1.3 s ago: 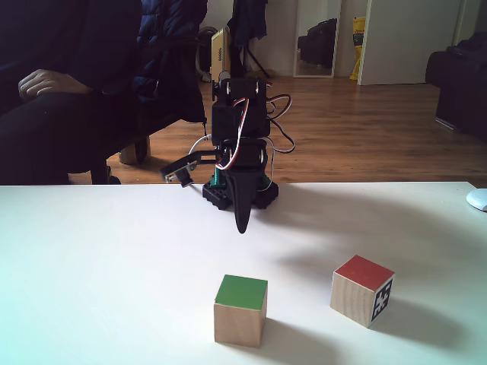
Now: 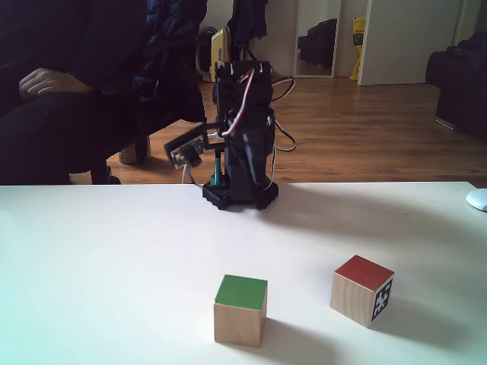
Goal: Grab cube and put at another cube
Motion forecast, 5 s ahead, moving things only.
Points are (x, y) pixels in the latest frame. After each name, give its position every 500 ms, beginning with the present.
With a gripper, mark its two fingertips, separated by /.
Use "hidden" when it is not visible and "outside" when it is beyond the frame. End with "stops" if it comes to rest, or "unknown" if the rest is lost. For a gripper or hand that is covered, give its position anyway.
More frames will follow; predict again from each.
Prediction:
green-topped wooden cube: (240, 311) (240, 311) (240, 311) (240, 311) (241, 310) (258, 295) (299, 260) (339, 225) (361, 231) (368, 239) (366, 243)
gripper: (261, 212)/(257, 196) (261, 226)/(252, 232) (258, 246)/(239, 269) (252, 273)/(225, 312) (250, 302)/(220, 351) (254, 308)/(236, 337) (289, 266)/(280, 289) (341, 224)/(343, 243) (367, 224)/(371, 245) (367, 237)/(370, 260) (366, 239)/(369, 262)

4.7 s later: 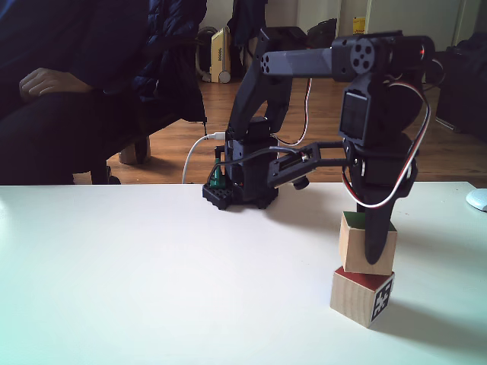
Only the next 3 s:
gripper: (368, 238)/(371, 261) (365, 239)/(367, 265) (366, 238)/(367, 276) (386, 171)/(403, 191) (275, 119)/(270, 84) (241, 193)/(234, 174) (239, 234)/(238, 234)

